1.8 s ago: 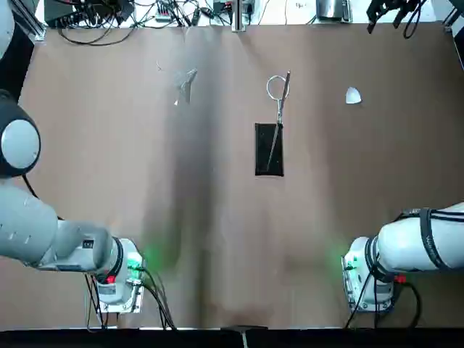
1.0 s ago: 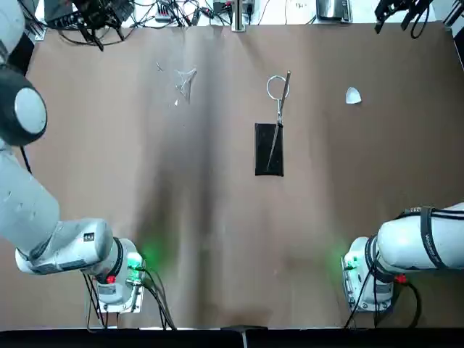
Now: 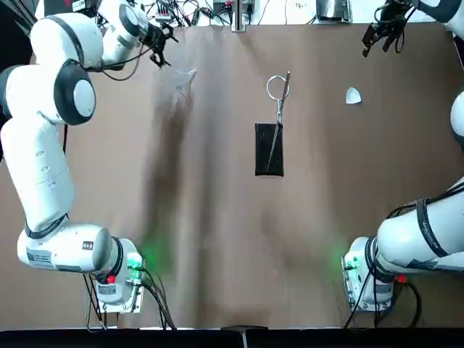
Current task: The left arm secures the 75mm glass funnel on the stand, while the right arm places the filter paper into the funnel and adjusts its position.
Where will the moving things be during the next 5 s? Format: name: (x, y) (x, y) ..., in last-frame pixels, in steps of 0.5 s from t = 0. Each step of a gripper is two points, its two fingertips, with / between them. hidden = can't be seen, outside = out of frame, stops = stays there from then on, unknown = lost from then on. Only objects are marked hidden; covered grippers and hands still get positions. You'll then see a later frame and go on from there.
clear glass funnel: (186, 83) (186, 83) (186, 82) (187, 78) (187, 75) (183, 64) (180, 50) (187, 46) (190, 56) (192, 64) (192, 69)
left gripper: (178, 41)/(170, 65) (182, 47)/(175, 71) (184, 53)/(178, 75) (183, 60)/(180, 69) (182, 61)/(181, 63) (177, 50)/(176, 52) (172, 35)/(170, 38) (181, 30)/(178, 33) (186, 39)/(184, 42) (189, 47)/(186, 49) (190, 52)/(188, 55)
right gripper: (365, 57)/(385, 51) (363, 59)/(380, 52) (357, 74)/(364, 68) (357, 87)/(360, 82) (357, 97)/(360, 93) (357, 100)/(359, 97) (357, 102)/(359, 100) (357, 103)/(359, 101) (358, 102)/(360, 101) (358, 98)/(361, 97) (357, 90)/(360, 90)

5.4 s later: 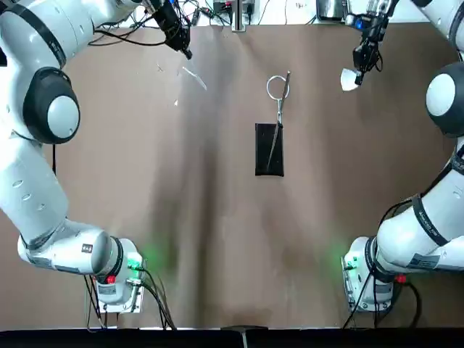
clear glass funnel: (193, 72) (196, 68) (200, 63) (218, 52) (236, 42) (253, 34) (263, 35) (274, 36) (280, 39) (279, 47) (279, 55)
white folded filter paper: (349, 80) (349, 72) (348, 65) (348, 64) (349, 64) (349, 63) (349, 63) (349, 63) (349, 63) (349, 63) (345, 61)
left gripper: (191, 56)/(188, 59) (195, 52)/(192, 55) (200, 48)/(197, 51) (218, 41)/(215, 45) (235, 34)/(232, 38) (251, 29)/(248, 33) (262, 30)/(259, 34) (272, 32)/(269, 36) (277, 37)/(274, 42) (276, 49)/(274, 53) (276, 59)/(273, 63)
right gripper: (357, 83)/(360, 84) (356, 77)/(359, 78) (355, 71)/(358, 72) (356, 70)/(358, 72) (356, 69)/(359, 71) (356, 69)/(359, 70) (356, 69)/(359, 70) (356, 69)/(359, 70) (356, 69)/(359, 70) (356, 69)/(359, 70) (352, 67)/(355, 68)

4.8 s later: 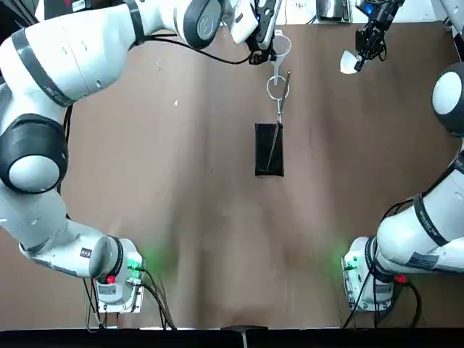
clear glass funnel: (279, 52) (279, 59) (279, 66) (279, 73) (278, 79) (278, 85) (277, 88) stops
white folded filter paper: (349, 63) (340, 57) (331, 51) (320, 46) (309, 44) (302, 48) (296, 58) (287, 72) (281, 80) (279, 85) (279, 86)
left gripper: (276, 56)/(273, 60) (276, 63)/(273, 68) (276, 71)/(273, 75) (276, 77)/(273, 82) (276, 83)/(274, 87) (276, 86)/(271, 94) (270, 81)/(262, 94) (249, 63)/(243, 78) (217, 52)/(217, 64) (187, 49)/(187, 56) (163, 49)/(153, 50)
right gripper: (356, 69)/(359, 70) (347, 64)/(350, 65) (337, 59)/(340, 60) (327, 54)/(330, 55) (316, 52)/(319, 54) (310, 56)/(312, 57) (303, 65)/(306, 67) (295, 78)/(298, 80) (289, 84)/(291, 86) (291, 81)/(295, 84) (303, 69)/(309, 73)

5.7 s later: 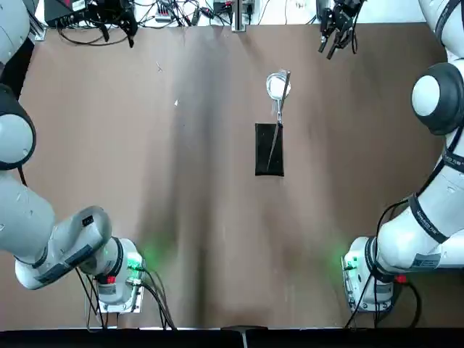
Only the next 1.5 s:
left gripper: (131, 48)/(107, 41) (127, 39)/(102, 36) (123, 31)/(97, 30) (119, 23)/(93, 25)
right gripper: (320, 52)/(328, 59) (339, 42)/(349, 46) (359, 31)/(369, 33) (377, 21)/(388, 21)

